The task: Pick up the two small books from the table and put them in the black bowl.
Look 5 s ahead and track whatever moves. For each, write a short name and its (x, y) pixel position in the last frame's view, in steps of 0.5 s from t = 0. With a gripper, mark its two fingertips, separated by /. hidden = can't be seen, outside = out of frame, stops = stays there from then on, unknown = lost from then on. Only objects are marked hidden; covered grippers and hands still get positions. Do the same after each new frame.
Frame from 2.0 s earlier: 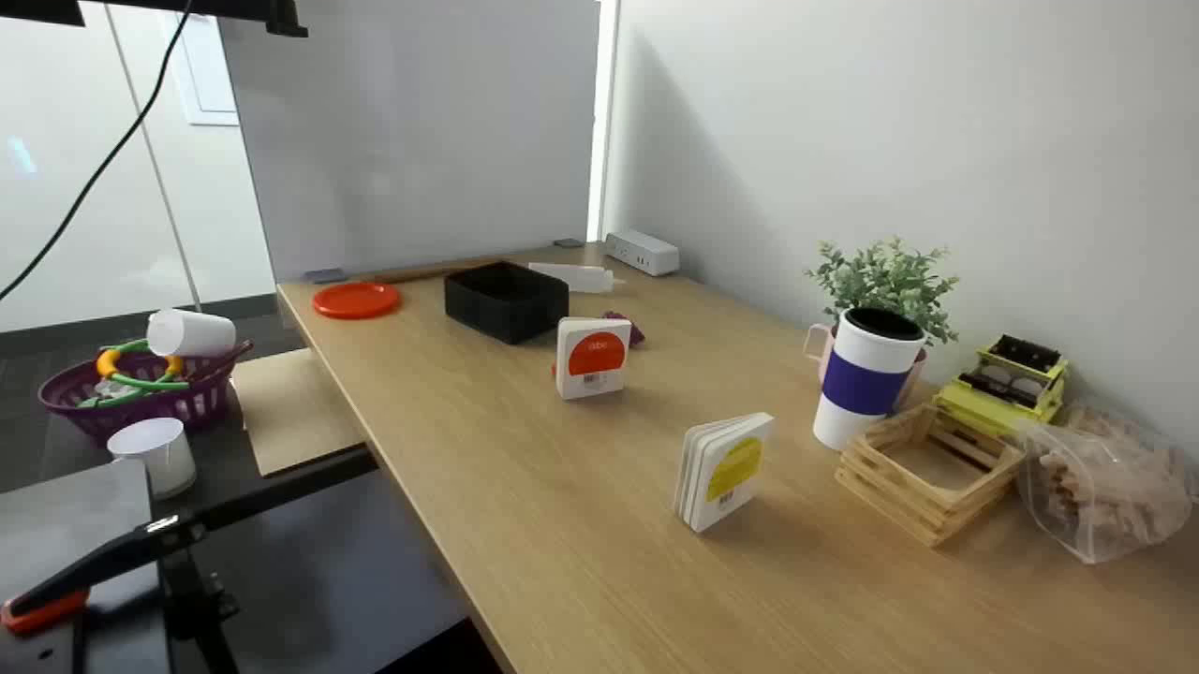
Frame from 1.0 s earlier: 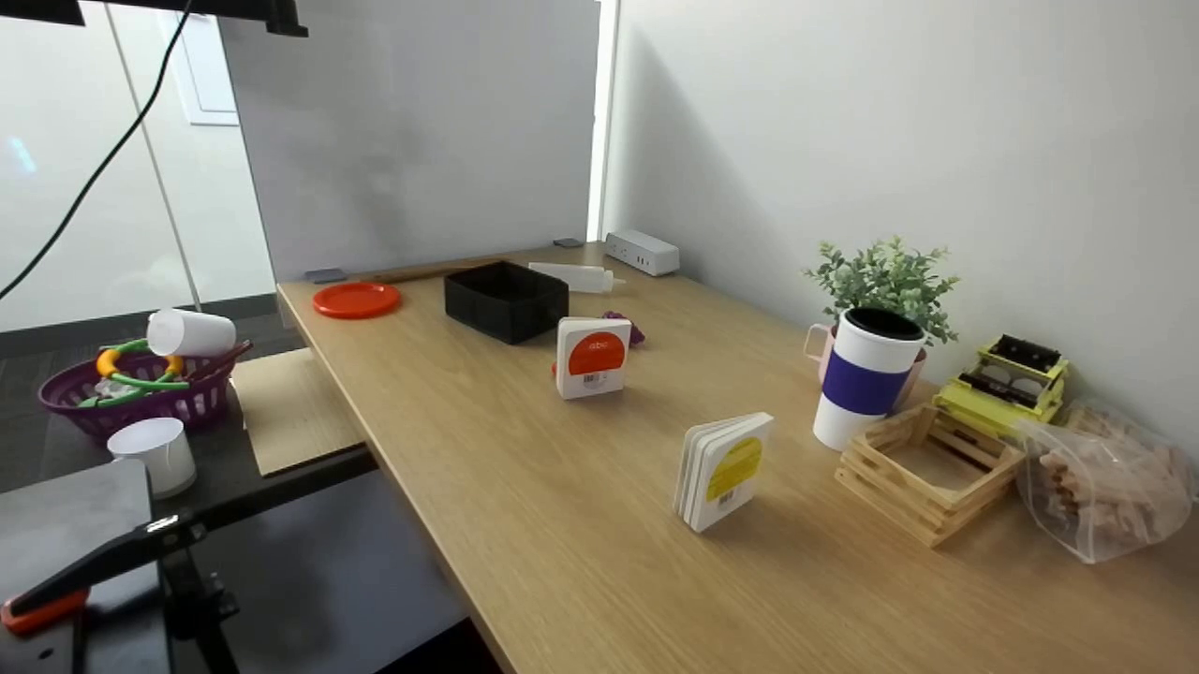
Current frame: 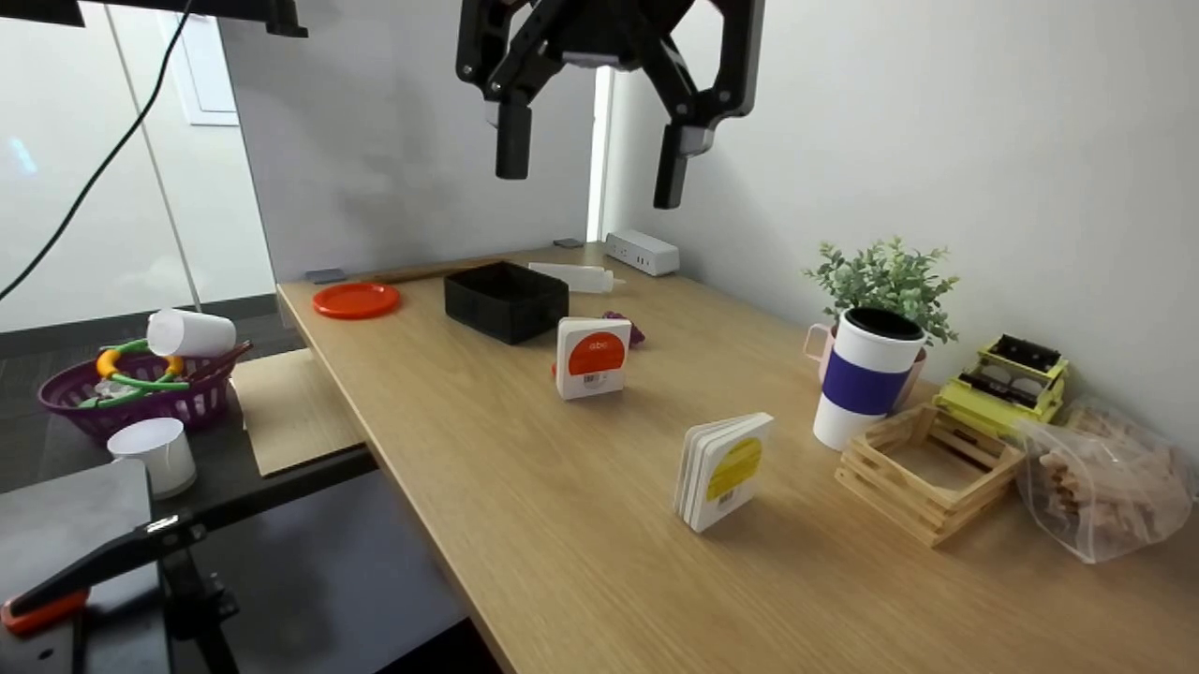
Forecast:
gripper: (665, 205)/(520, 180) (682, 333)/(552, 290) (704, 383)/(590, 330) (708, 412)/(598, 359) (708, 425)/(598, 370) (697, 442)/(594, 397) (714, 456)/(622, 411) (751, 469)/(662, 429) (773, 499)/(688, 454) (786, 506)/(701, 460) (779, 486)/(707, 449)

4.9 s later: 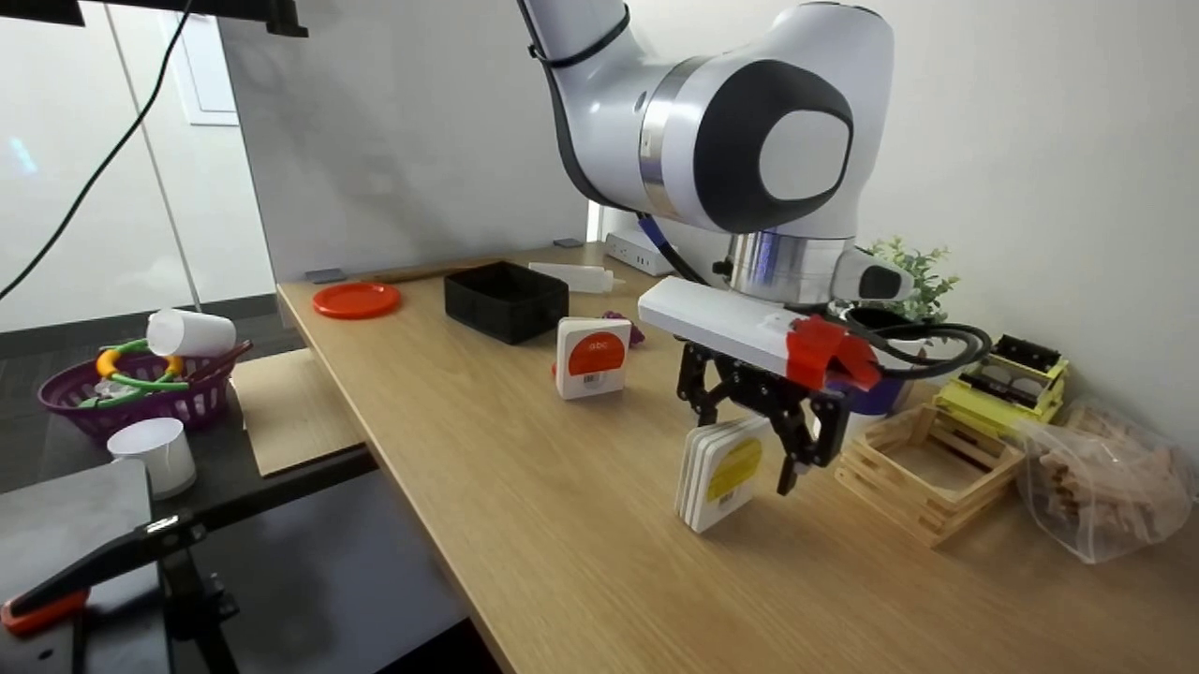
small white book with yellow circle: (723, 470) (730, 479) (713, 431) (694, 380) (588, 339) (541, 328) (521, 310) (518, 308) (515, 289) (519, 254) (524, 220)
gripper: (783, 487)/(704, 447) (759, 484)/(725, 465) (744, 458)/(731, 452) (711, 369)/(697, 366) (602, 325)/(588, 322) (555, 316)/(541, 313) (527, 308)/(513, 304) (532, 320)/(518, 316) (518, 284)/(507, 281) (516, 226)/(507, 224) (529, 214)/(520, 211)

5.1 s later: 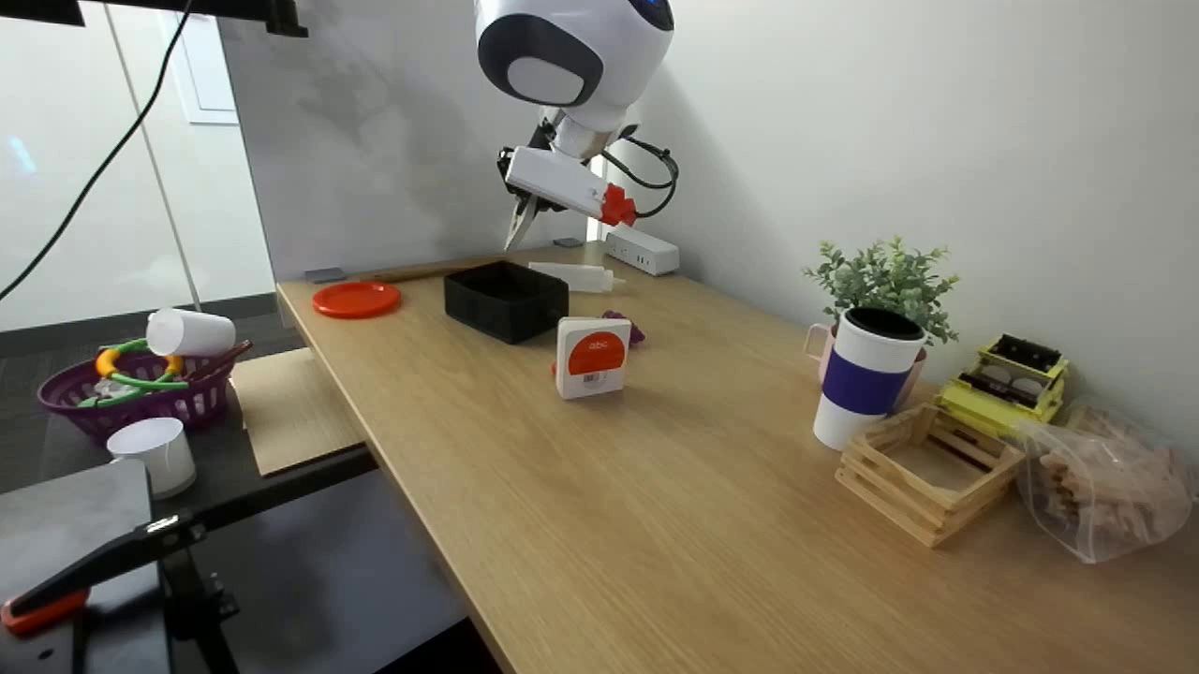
small white book with yellow circle: (525, 215) (526, 236) (526, 264) (529, 282) (535, 289) stops
gripper: (530, 216)/(522, 212) (533, 234)/(525, 230) (535, 257)/(527, 254) (532, 275)/(524, 272) (543, 281)/(527, 275) (559, 278)/(516, 263) (580, 250)/(528, 234) (649, 222)/(598, 210) (665, 223)/(616, 213) (669, 239)/(631, 221) (622, 283)/(602, 262)

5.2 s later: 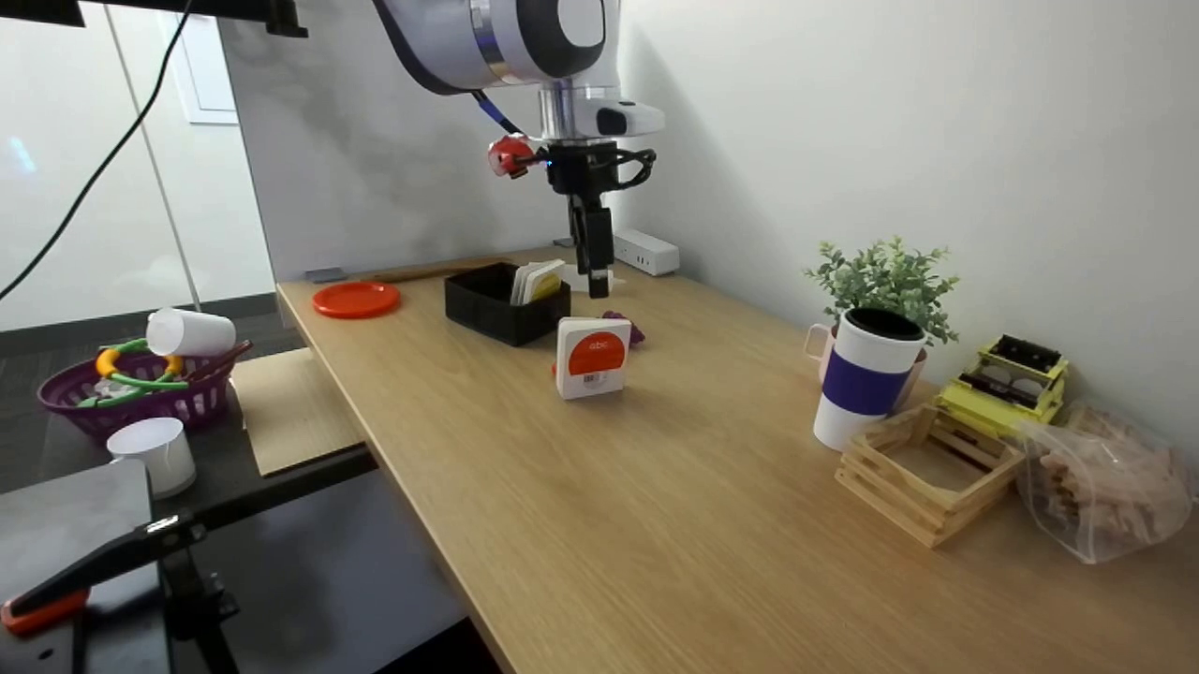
small white book with red circle: (592, 358) (592, 358) (592, 358) (592, 357) (595, 349) (608, 329) (646, 288) (666, 244) (624, 245) (609, 245) (595, 238)
red toy strawberry: (570, 369) (570, 369) (570, 369) (569, 369) (563, 365) (550, 352) (590, 356) (571, 347) (568, 346) (579, 350) (588, 354)
gripper: (601, 294)/(586, 272) (590, 318)/(581, 292) (600, 345)/(579, 309) (576, 355)/(552, 323) (565, 341)/(558, 332) (579, 324)/(575, 319) (614, 290)/(609, 288) (644, 259)/(638, 257) (608, 259)/(601, 257) (599, 262)/(592, 260) (581, 254)/(574, 252)

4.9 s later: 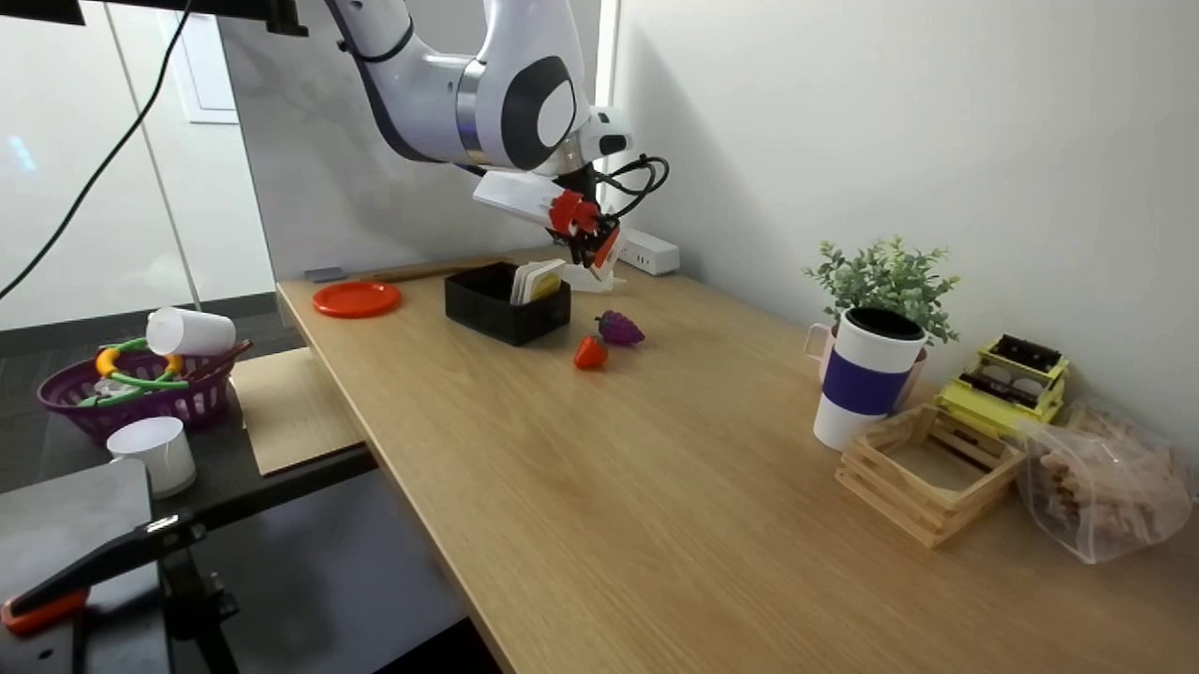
small white book with red circle: (601, 245) (574, 215) (555, 197) (550, 201) (549, 213) (548, 223) (546, 224) (537, 223) (506, 215) (482, 216) (471, 235)
gripper: (587, 262)/(580, 260) (570, 231)/(563, 229) (532, 215)/(525, 212) (532, 229)/(526, 224) (530, 235)/(524, 230) (536, 253)/(531, 248) (535, 256)/(531, 252) (516, 224)/(512, 219) (485, 191)/(484, 187) (442, 205)/(441, 200) (434, 237)/(430, 232)

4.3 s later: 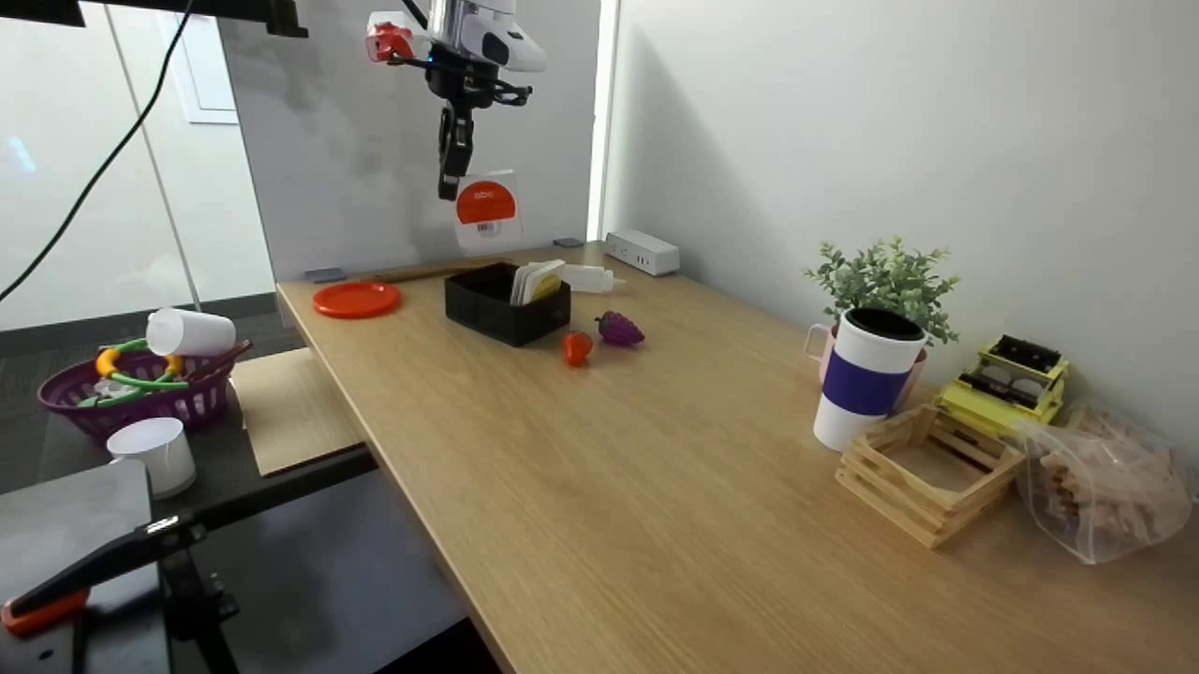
small white book with red circle: (485, 210) (474, 228) (463, 247) (456, 258) (459, 245) (494, 251) (506, 288) stops
gripper: (450, 196)/(449, 192) (430, 229)/(427, 224) (433, 236)/(429, 231) (428, 242)/(424, 237) (437, 233)/(431, 228) (470, 242)/(464, 237) (492, 290)/(487, 285) (490, 285)/(485, 281) (496, 279)/(478, 264) (494, 264)/(466, 236) (506, 227)/(488, 198)

